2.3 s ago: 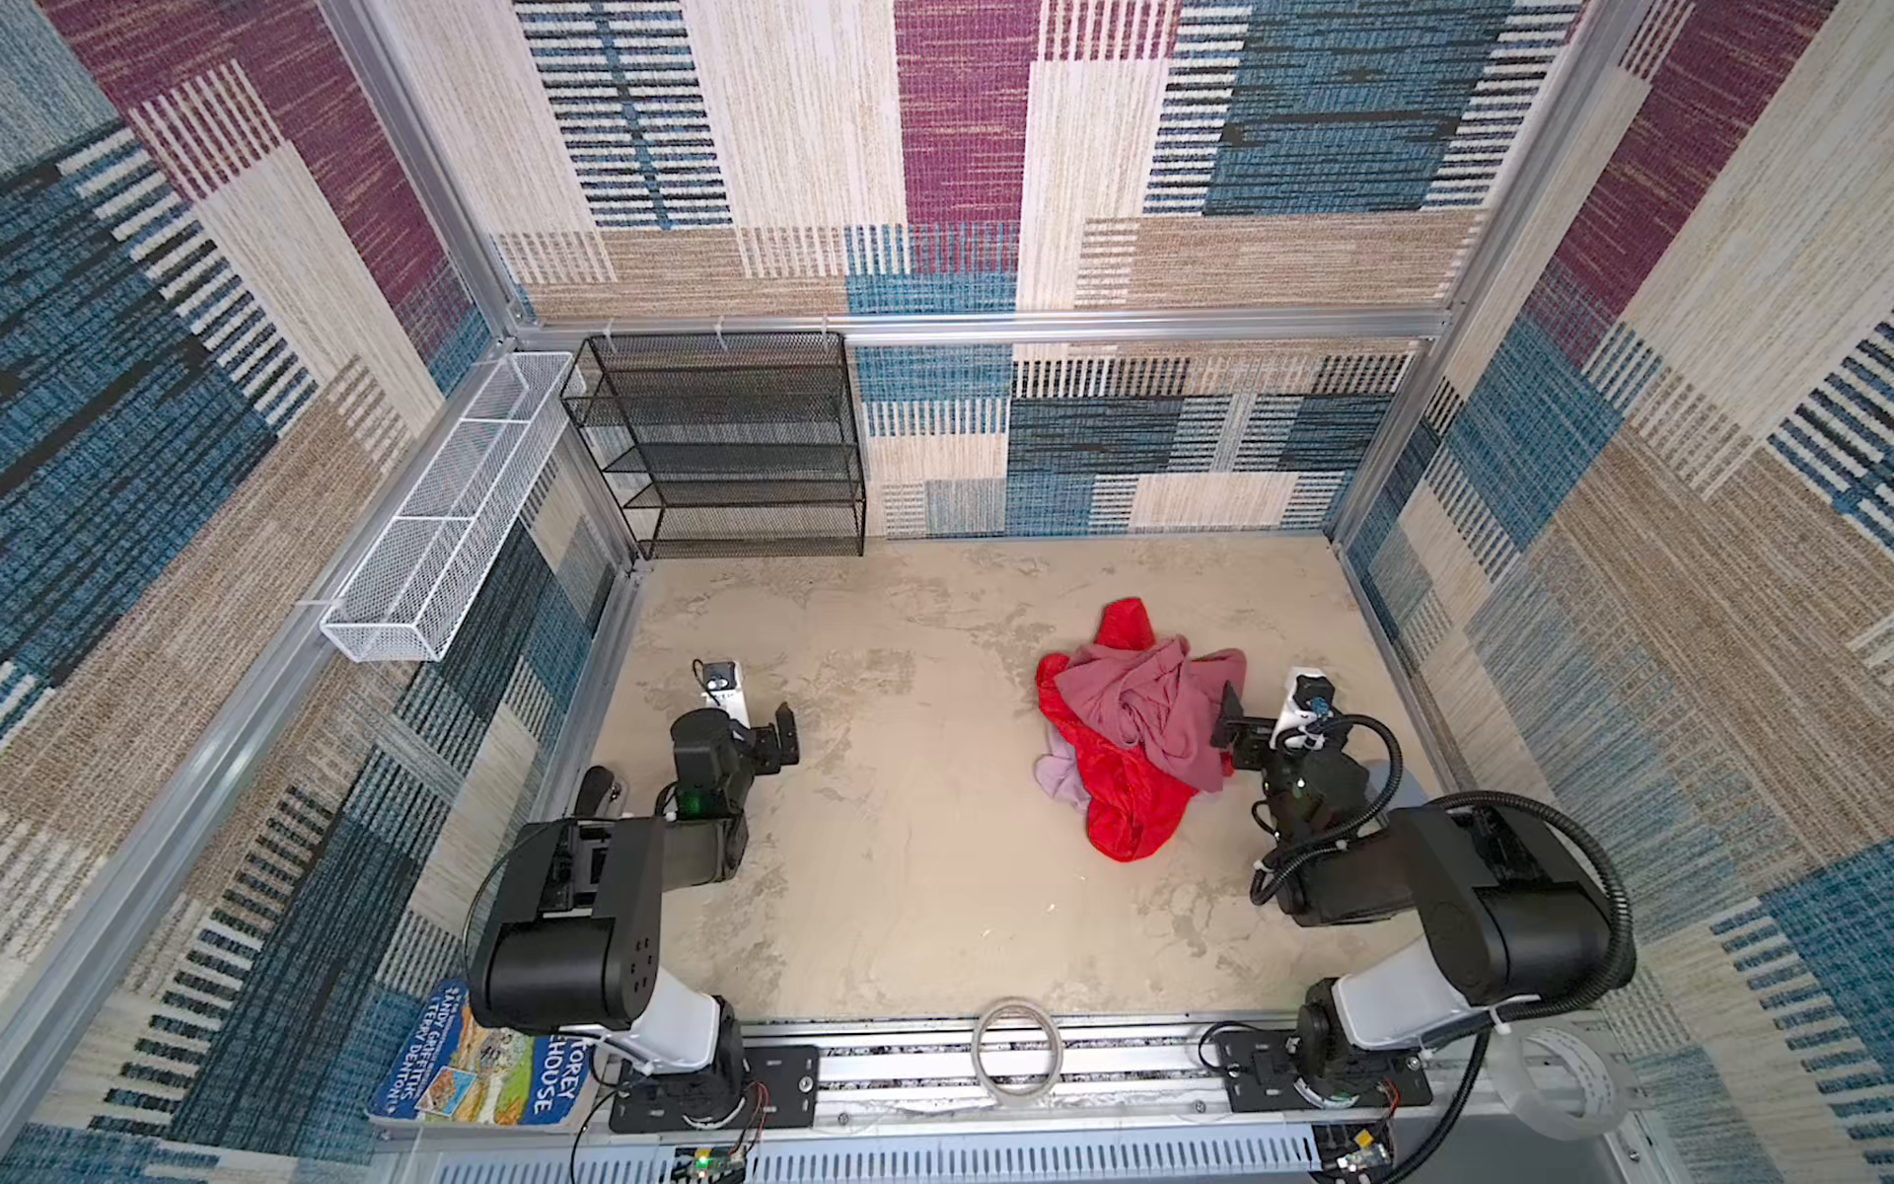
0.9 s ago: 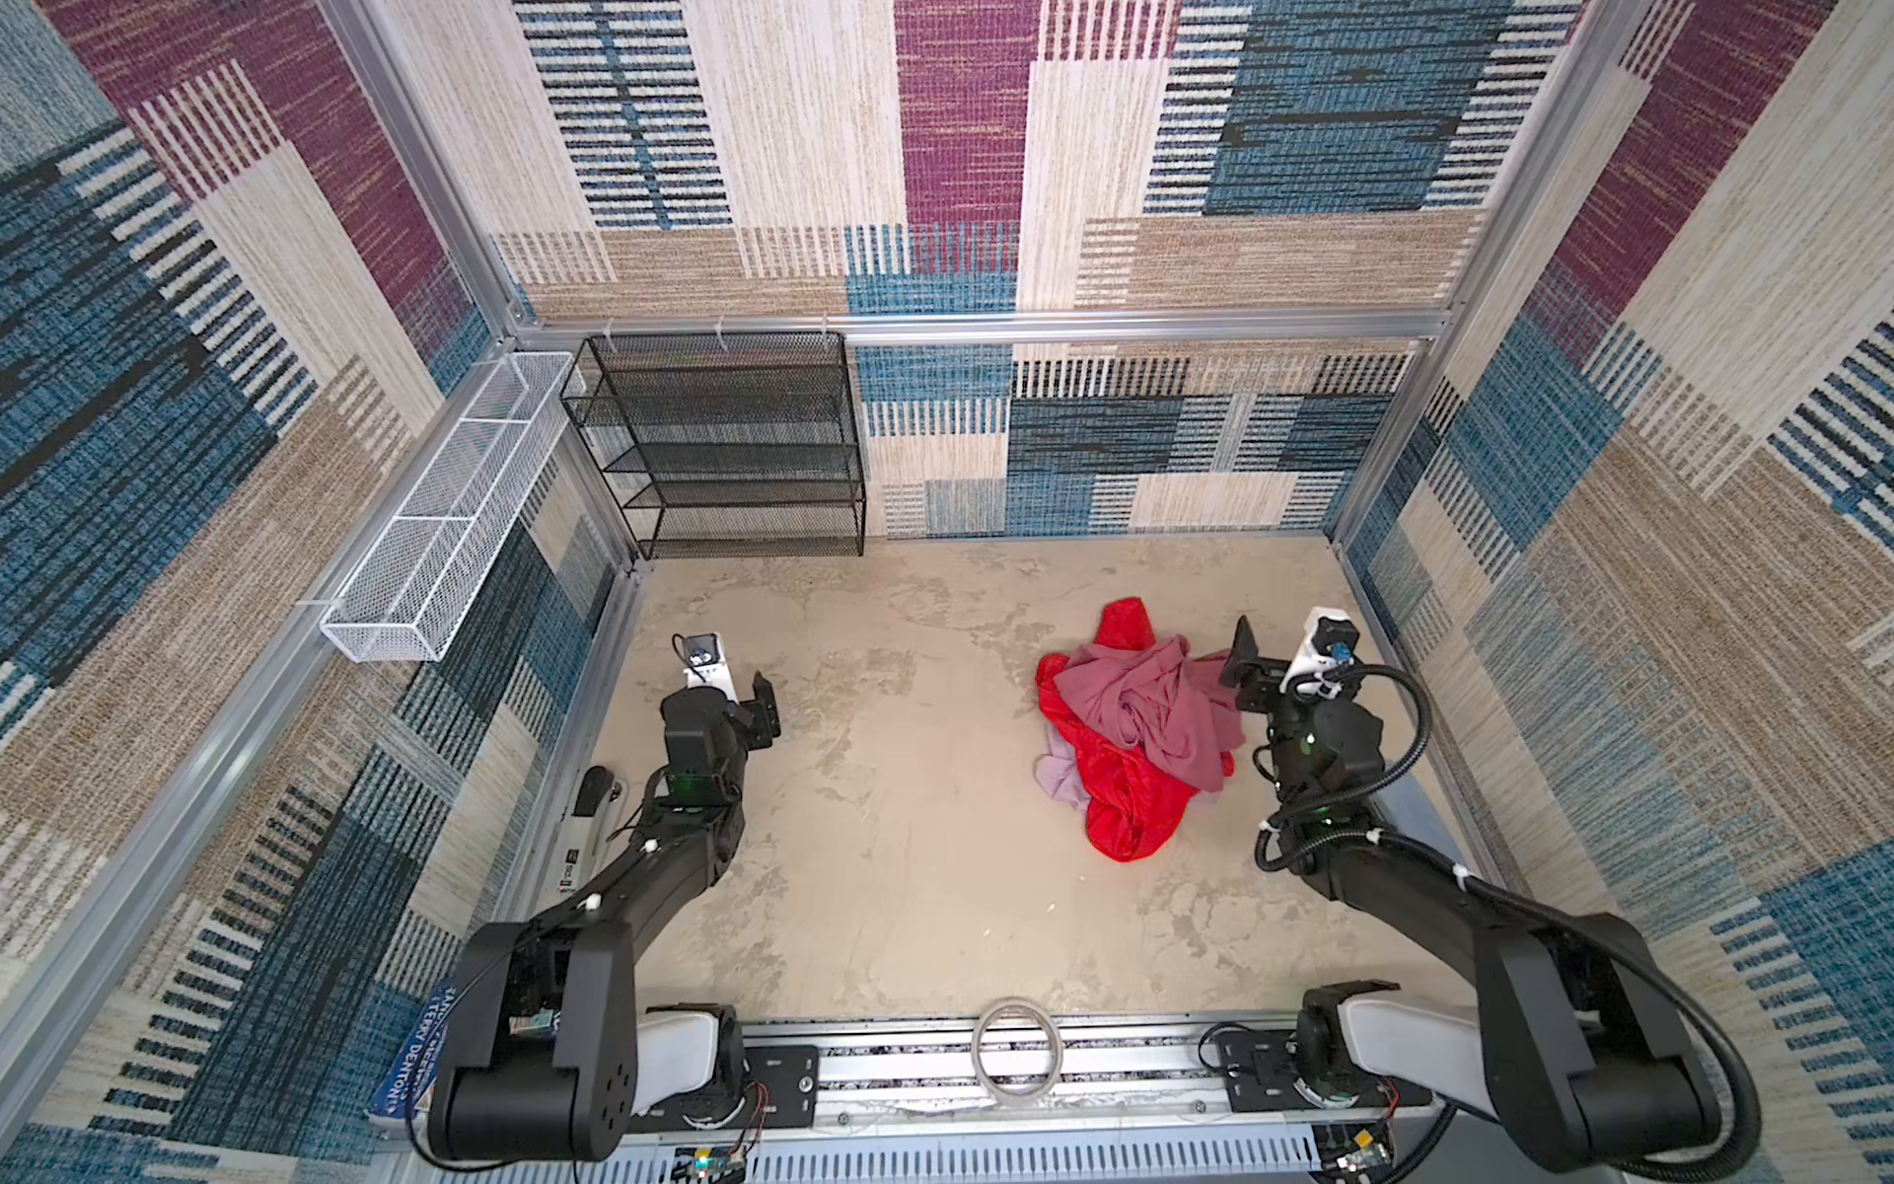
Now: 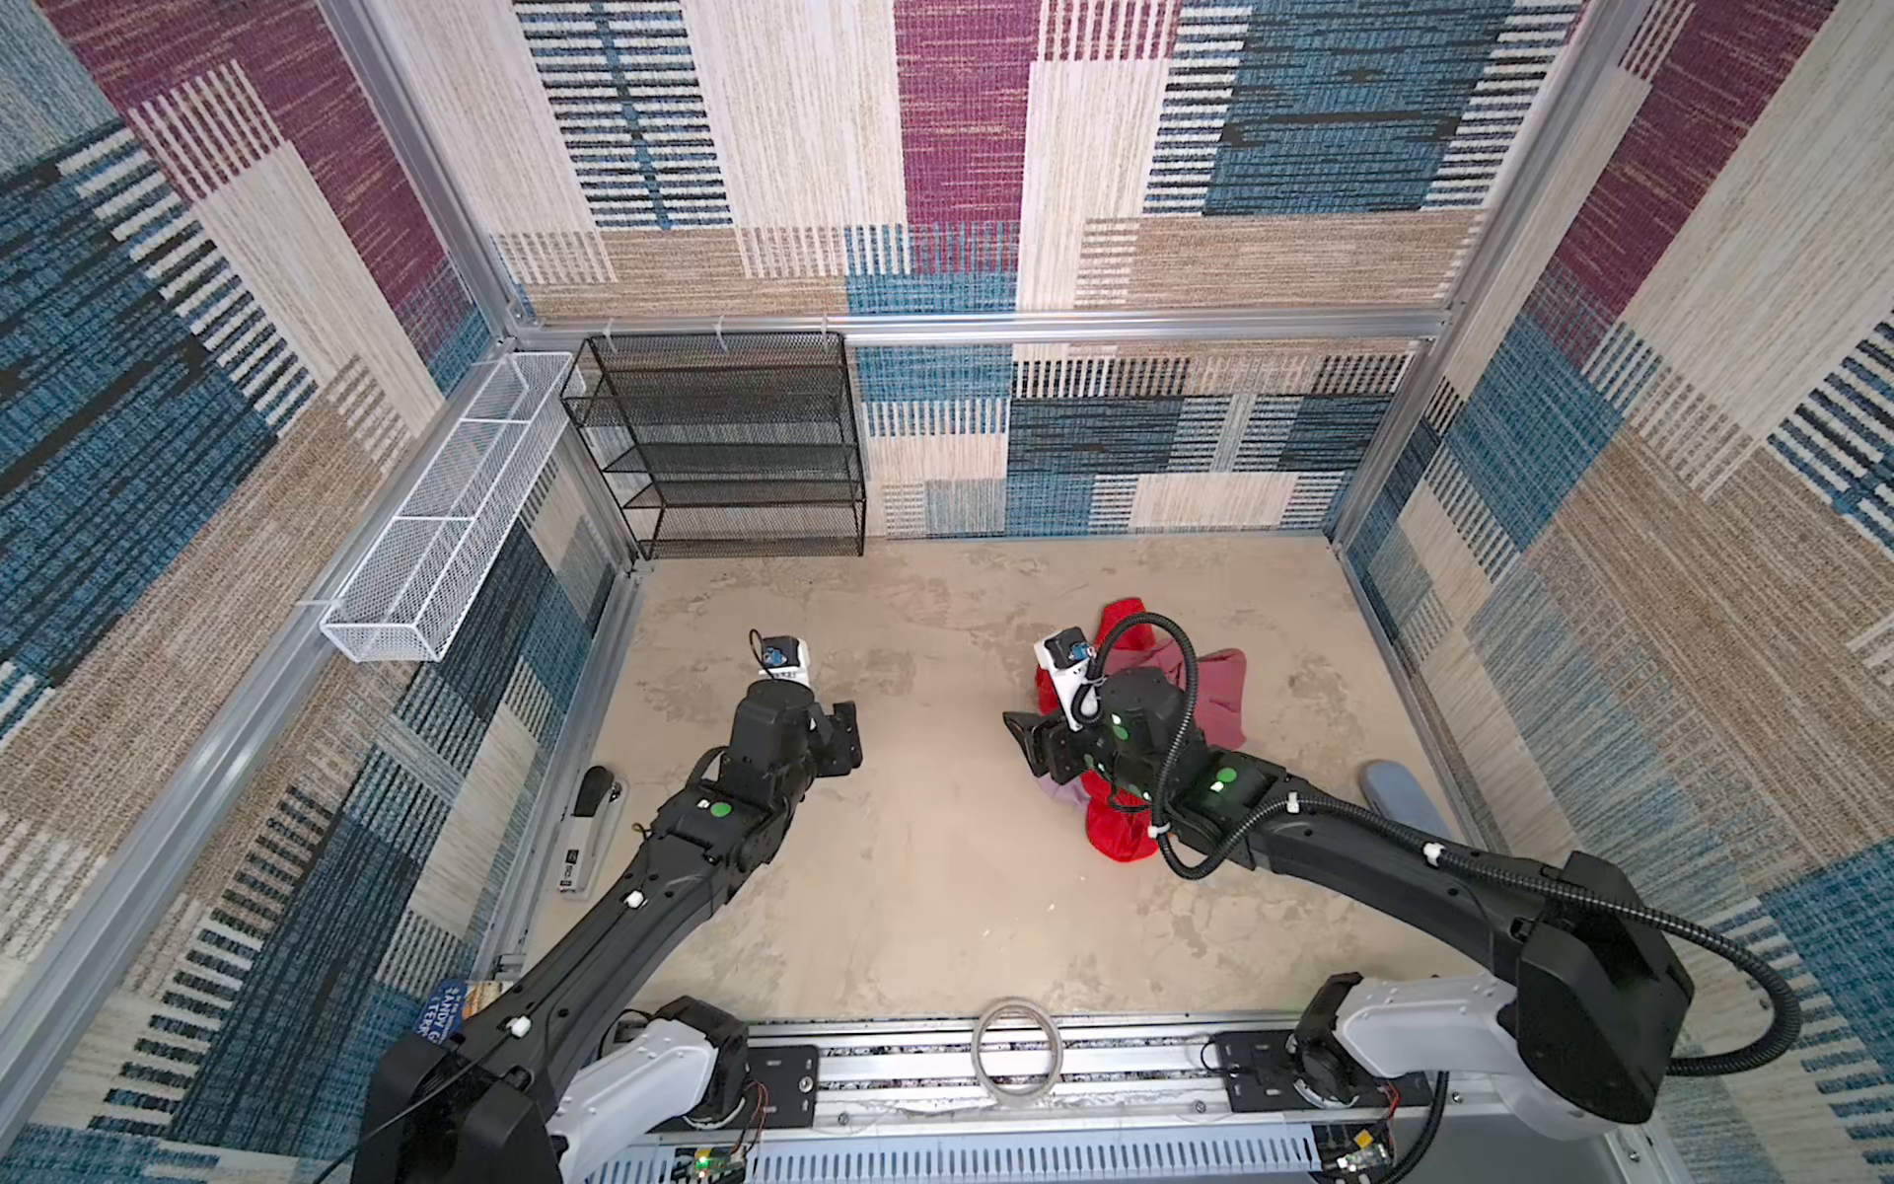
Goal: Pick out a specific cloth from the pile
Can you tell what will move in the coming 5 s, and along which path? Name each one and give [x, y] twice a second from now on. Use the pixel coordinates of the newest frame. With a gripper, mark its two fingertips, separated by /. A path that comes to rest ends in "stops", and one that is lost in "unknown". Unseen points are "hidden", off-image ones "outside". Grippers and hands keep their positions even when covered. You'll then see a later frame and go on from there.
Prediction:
light lilac cloth: [1089, 758] hidden hidden hidden hidden hidden hidden [1096, 717] [1126, 684] [1138, 657] [1115, 642]
bright red cloth: [1122, 740] [1122, 740] [1122, 740] [1122, 740] [1122, 740] [1124, 740] [1121, 737] [1127, 729] [1157, 717] stops
dusty rose cloth: [1163, 704] [1163, 704] [1163, 704] [1163, 704] [1163, 704] [1165, 704] [1173, 703] [1189, 702] [1214, 706] [1230, 707] [1228, 700]
robot's right gripper: [1006, 717]/[1053, 688] [1003, 763]/[1036, 743] [1016, 777]/[1047, 762] [1021, 772]/[1052, 758] [1032, 772]/[1054, 761] [1046, 761]/[1048, 760] [1059, 719]/[1061, 718] [1108, 678]/[1110, 678] [1148, 630]/[1151, 630] [1148, 579]/[1150, 579] [1145, 526]/[1148, 526]

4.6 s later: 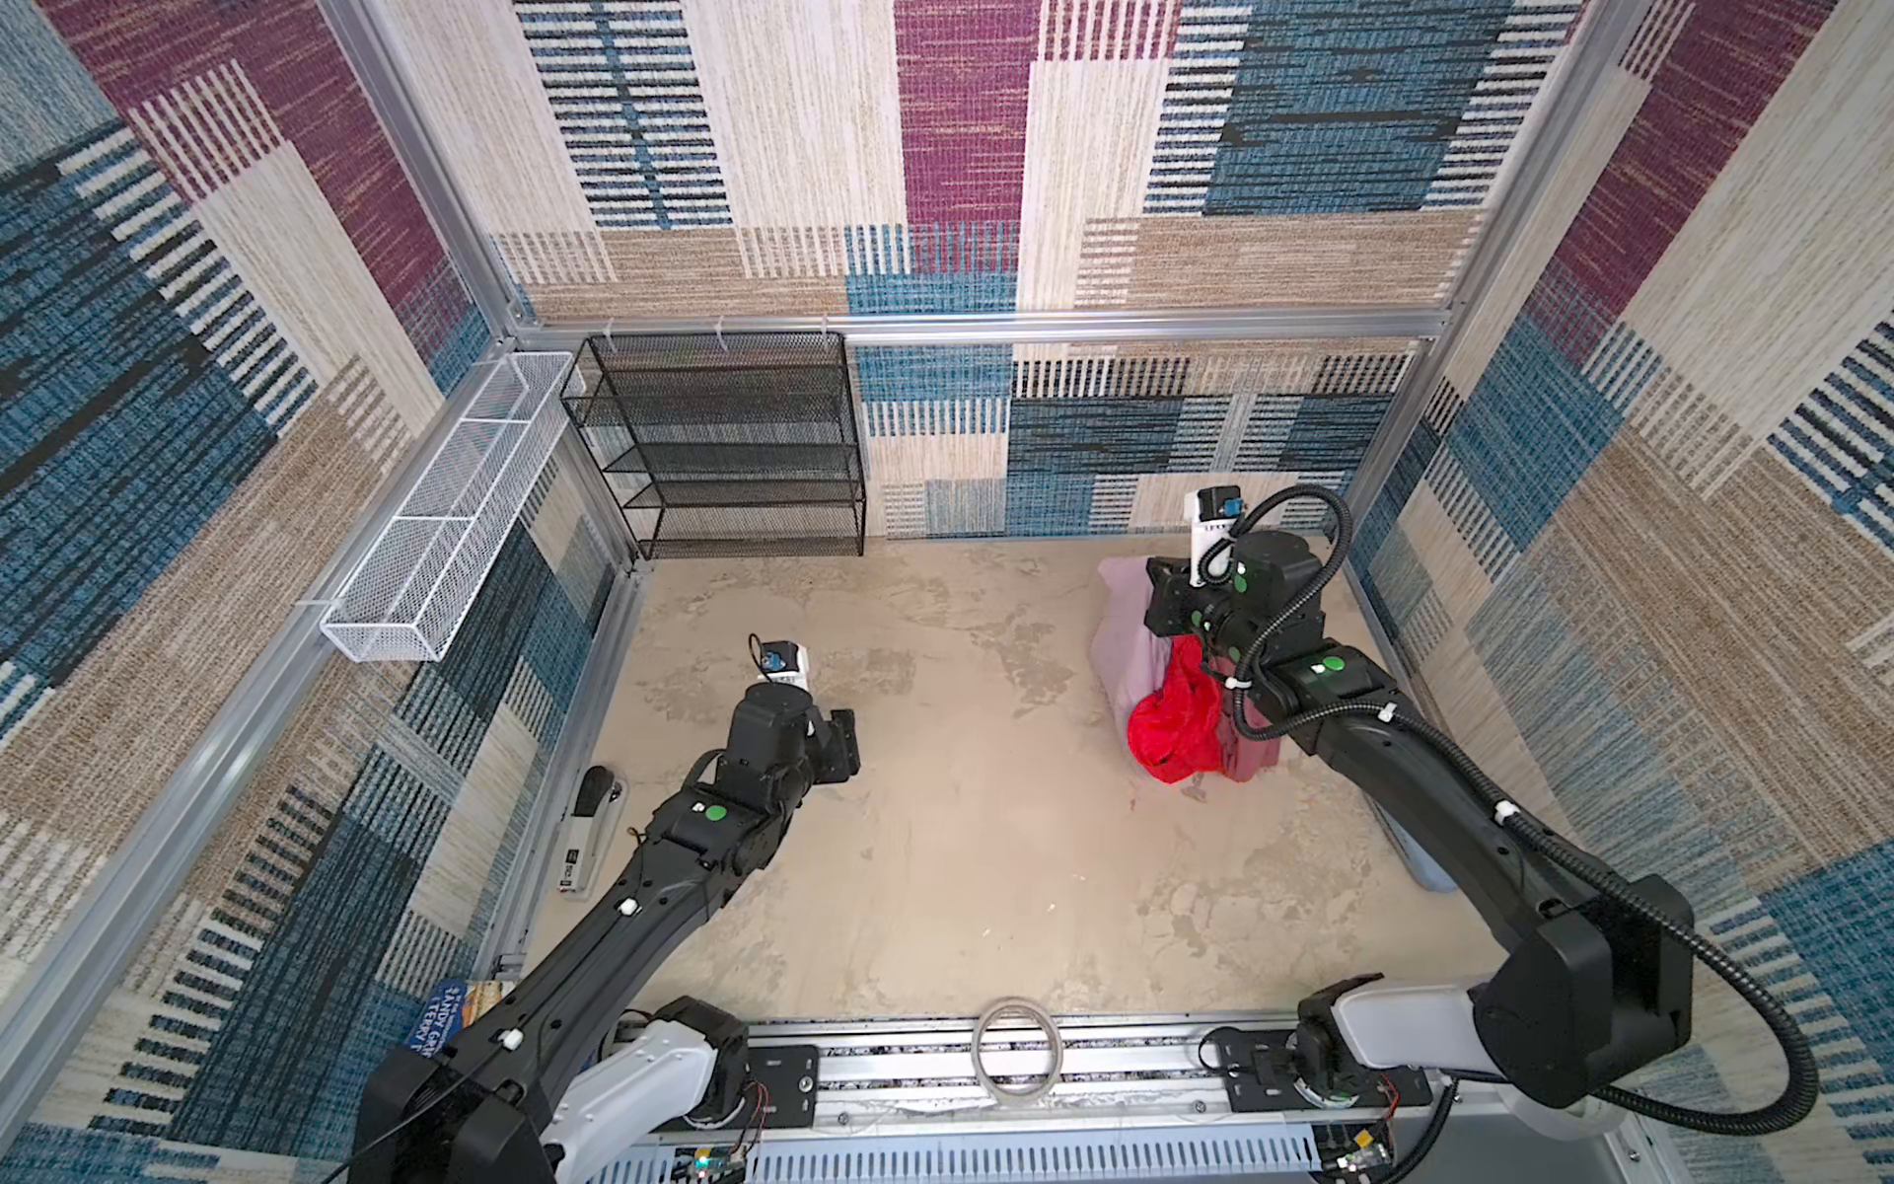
light lilac cloth: [1139, 651] [1106, 639] [1094, 601] [1093, 562] [1068, 545] [1030, 527] [1045, 542] [964, 586] [858, 672] [823, 704] [817, 734]
bright red cloth: [1181, 707] [1164, 707] [1152, 709] [1133, 719] [1122, 752] stops
dusty rose cloth: [1234, 707] [1226, 697] [1226, 694] [1224, 700] [1202, 702] [1187, 702] stops
robot's left gripper: [797, 720]/[851, 715] [793, 713]/[848, 708] [782, 704]/[838, 697] [774, 707]/[830, 699] [765, 709]/[823, 701] [754, 704]/[813, 696] [724, 690]/[787, 679] [690, 696]/[757, 684] [659, 722]/[729, 708] [641, 739]/[712, 725] [640, 741]/[714, 728]
robot's right gripper: [1149, 564]/[1151, 563] [1143, 513]/[1145, 513] [1130, 438]/[1132, 437] [1115, 398]/[1116, 397] [1097, 342]/[1099, 341] [1083, 303]/[1085, 302] [1053, 313]/[1053, 312] [955, 359]/[955, 357] [824, 452]/[824, 450] [752, 514]/[752, 513] [728, 582]/[749, 561]

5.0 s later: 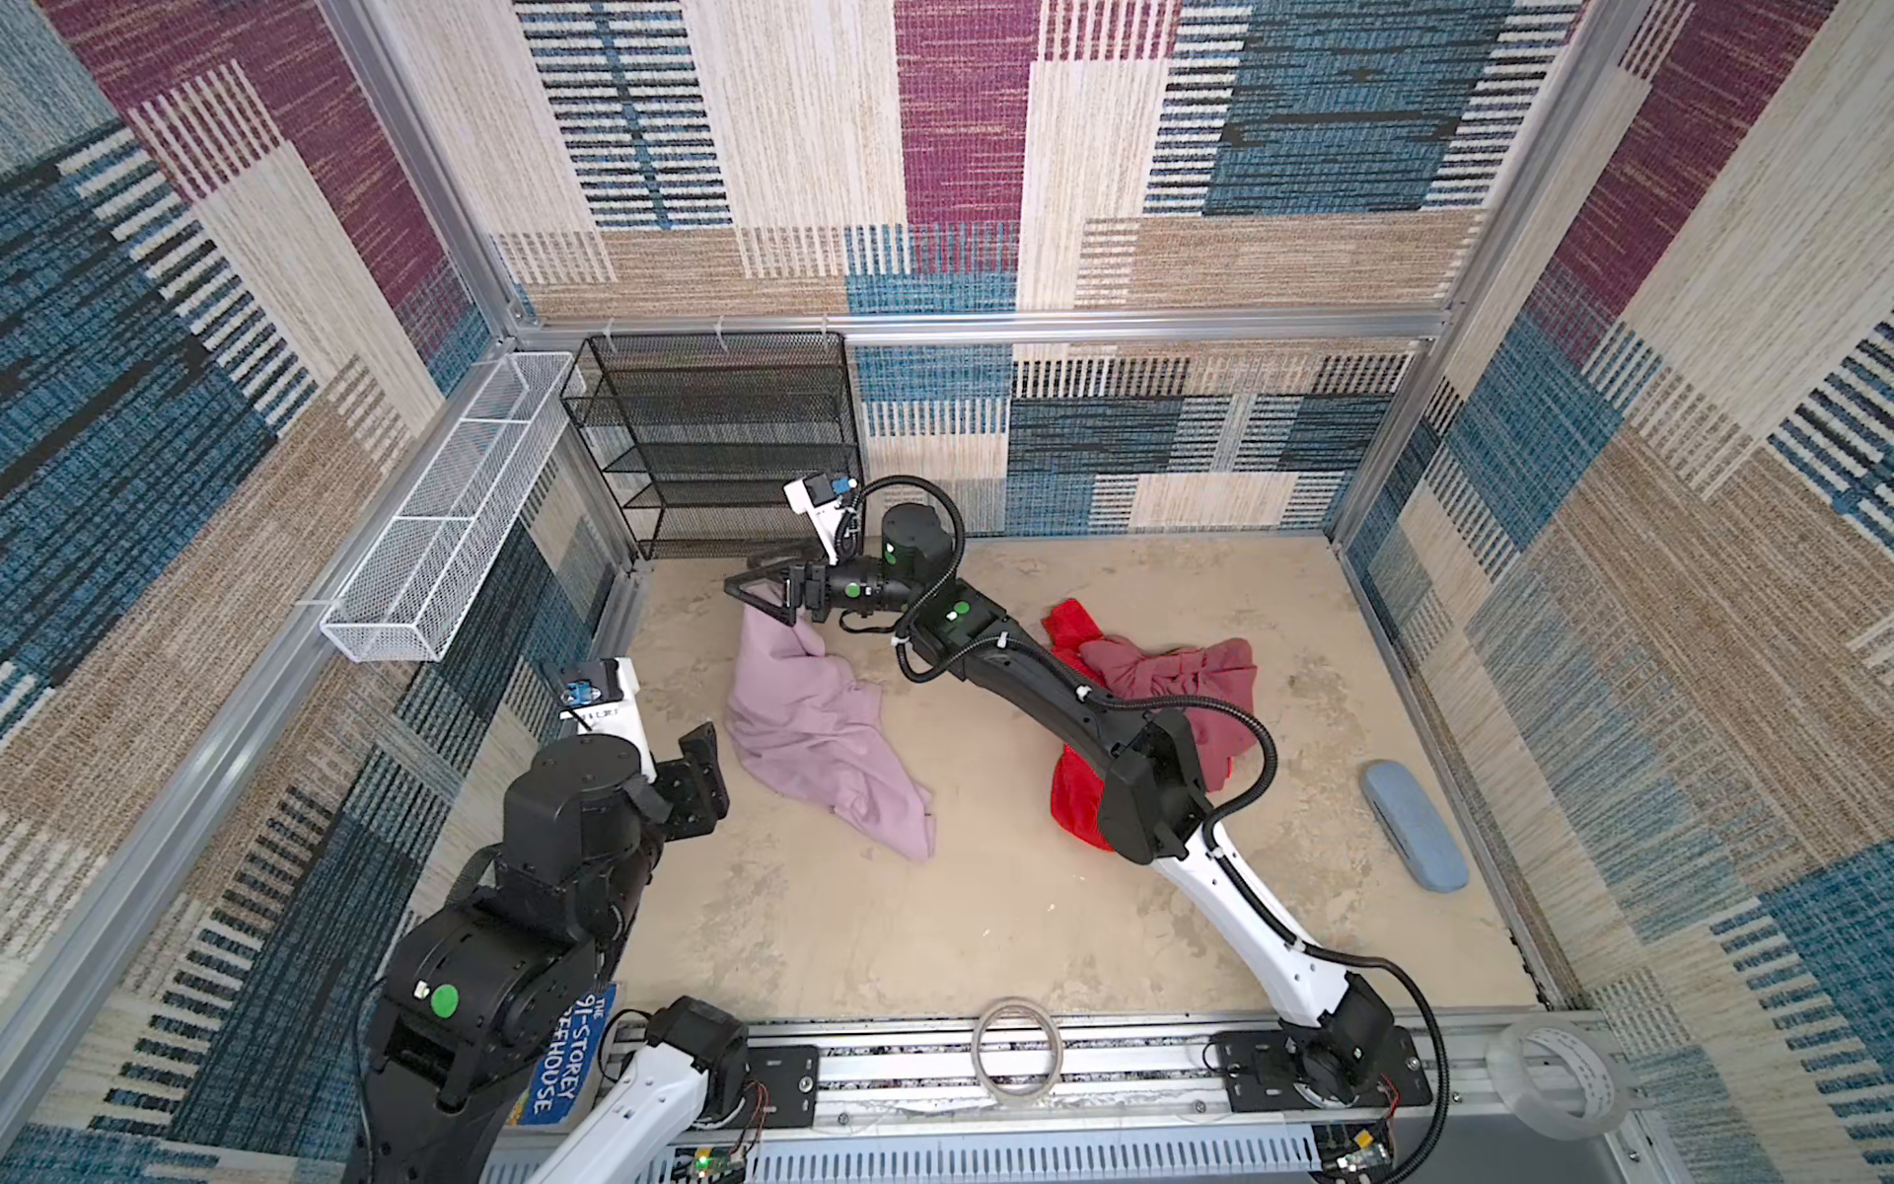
robot's left gripper: [640, 741]/[714, 728] [732, 762]/[794, 756] [822, 773]/[871, 769] [886, 791]/[934, 795] [904, 811]/[949, 816] [905, 832]/[939, 836] [923, 822]/[927, 822] [932, 768]/[936, 768] [872, 702]/[876, 702] [812, 656]/[815, 655] [799, 687]/[807, 684]
robot's right gripper: [728, 582]/[749, 561] [796, 628]/[827, 609] [961, 664]/[1004, 643] [1051, 681]/[1105, 662] [1085, 686]/[1142, 672] [1081, 685]/[1134, 675] [1084, 678]/[1137, 670] [1079, 674]/[1130, 666] [1075, 676]/[1124, 669] stops

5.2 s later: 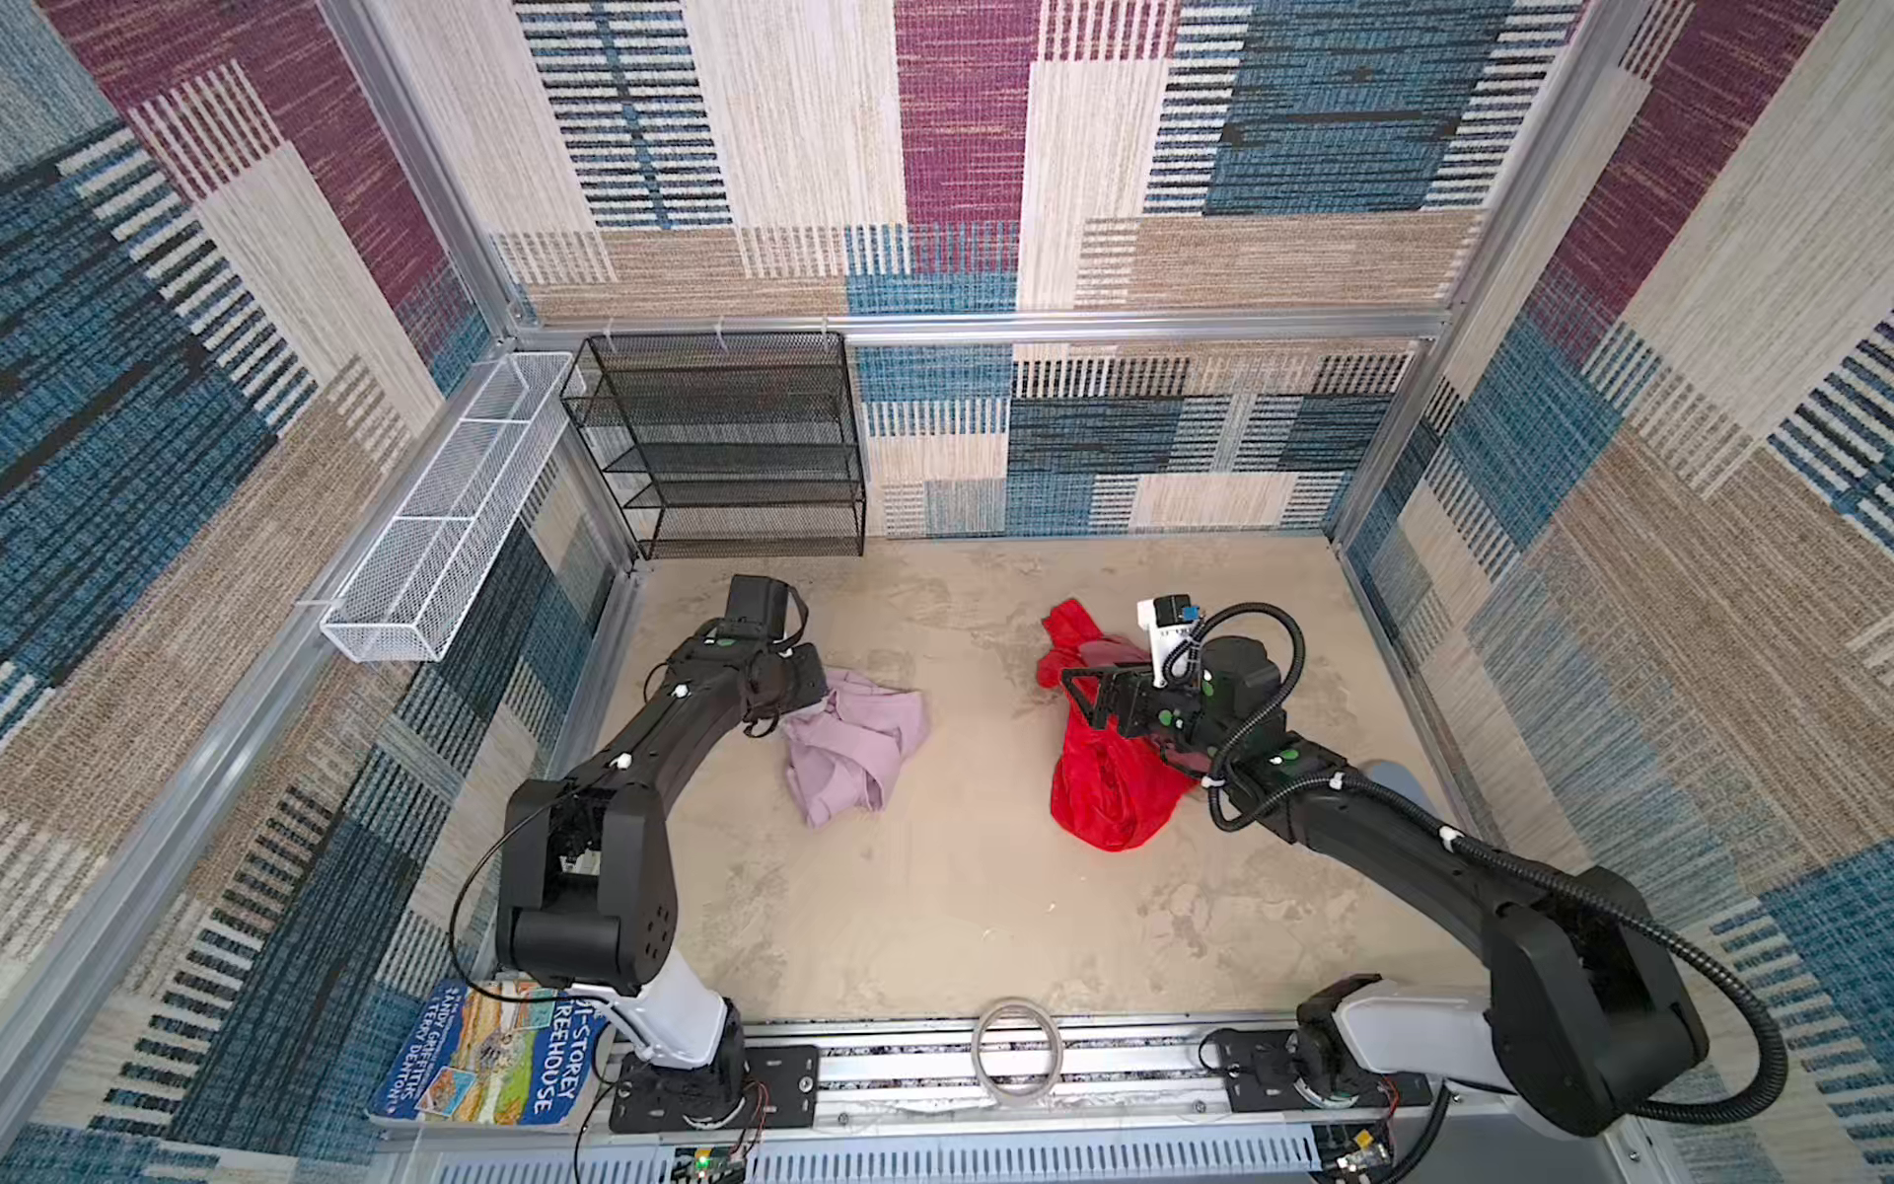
light lilac cloth: [849, 740] [849, 740] [849, 740] [849, 740] [842, 739] [816, 726] [780, 696] [752, 680] [734, 671] stops
robot's left gripper: [795, 691]/[814, 684] [827, 708]/[848, 703] [853, 745]/[873, 742] [845, 747]/[876, 742] [839, 753]/[870, 747] [804, 745]/[832, 735] [761, 711]/[785, 696] [744, 689]/[767, 673] [769, 689]/[800, 678] [717, 704]/[776, 690] [707, 730]/[765, 720]
robot's right gripper: [1064, 674]/[1113, 669] [1054, 673]/[1102, 668] [1061, 671]/[1109, 664] [1066, 675]/[1116, 668] [1069, 676]/[1118, 668] [1062, 674]/[1112, 668] [1062, 676]/[1113, 671] [1061, 666]/[1111, 664] [1088, 653]/[1146, 649] [1216, 654]/[1293, 666] [1237, 678]/[1316, 694]

